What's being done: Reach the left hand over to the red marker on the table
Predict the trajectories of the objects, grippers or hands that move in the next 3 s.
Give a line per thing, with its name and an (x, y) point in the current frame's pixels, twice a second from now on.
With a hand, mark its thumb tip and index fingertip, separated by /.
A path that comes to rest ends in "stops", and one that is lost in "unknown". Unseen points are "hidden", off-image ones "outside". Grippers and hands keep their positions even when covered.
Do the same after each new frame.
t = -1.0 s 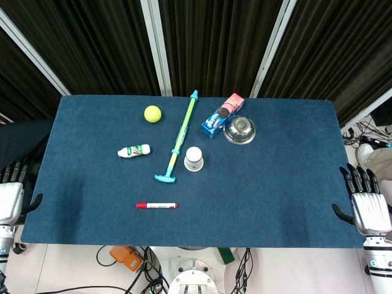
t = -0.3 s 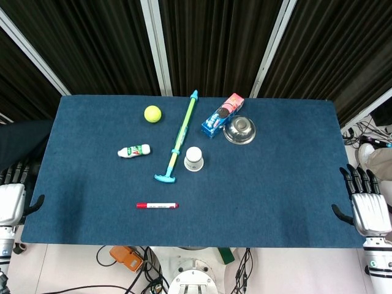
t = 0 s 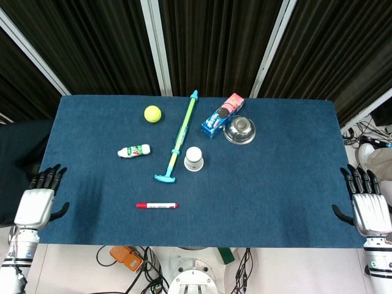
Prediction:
red and white marker: (157, 205) (157, 205) (157, 205) (157, 205) (157, 205) (156, 206) (150, 189)
left robot hand: (68, 203)/(66, 168) (119, 214)/(124, 181) (146, 219)/(154, 194) (157, 216)/(164, 195) (155, 213)/(162, 198) (154, 210)/(161, 199) (151, 194)/(155, 183)

